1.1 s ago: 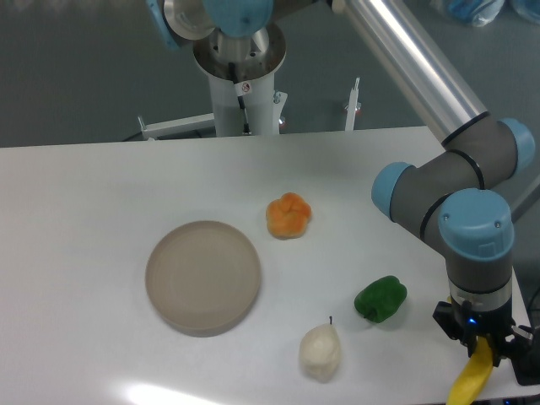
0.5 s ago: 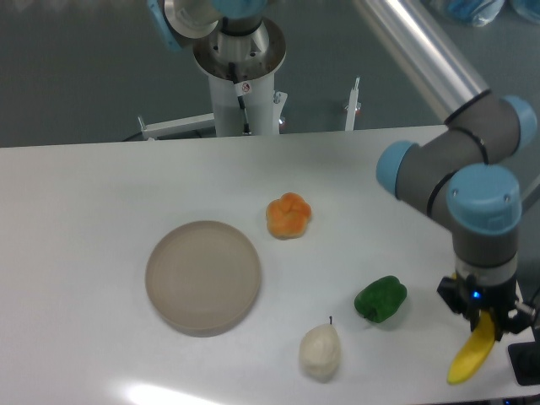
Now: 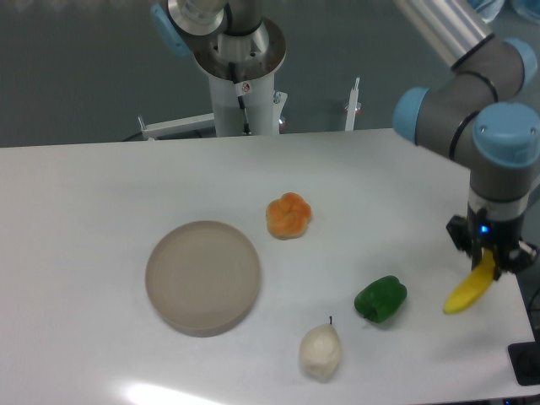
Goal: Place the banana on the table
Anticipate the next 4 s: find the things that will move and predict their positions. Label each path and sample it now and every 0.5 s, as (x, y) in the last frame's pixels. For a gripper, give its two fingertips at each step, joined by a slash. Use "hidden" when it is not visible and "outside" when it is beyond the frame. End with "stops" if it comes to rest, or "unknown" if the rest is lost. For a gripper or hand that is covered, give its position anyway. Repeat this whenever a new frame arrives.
yellow banana: (478, 273) (442, 229) (409, 215) (390, 222) stops
gripper: (494, 273)/(478, 265) (466, 224)/(454, 216) (418, 223)/(407, 216) (399, 230)/(388, 224) (398, 231)/(387, 225) (405, 235)/(383, 222) (445, 249)/(402, 228) (471, 279)/(423, 255) (479, 286)/(430, 262)

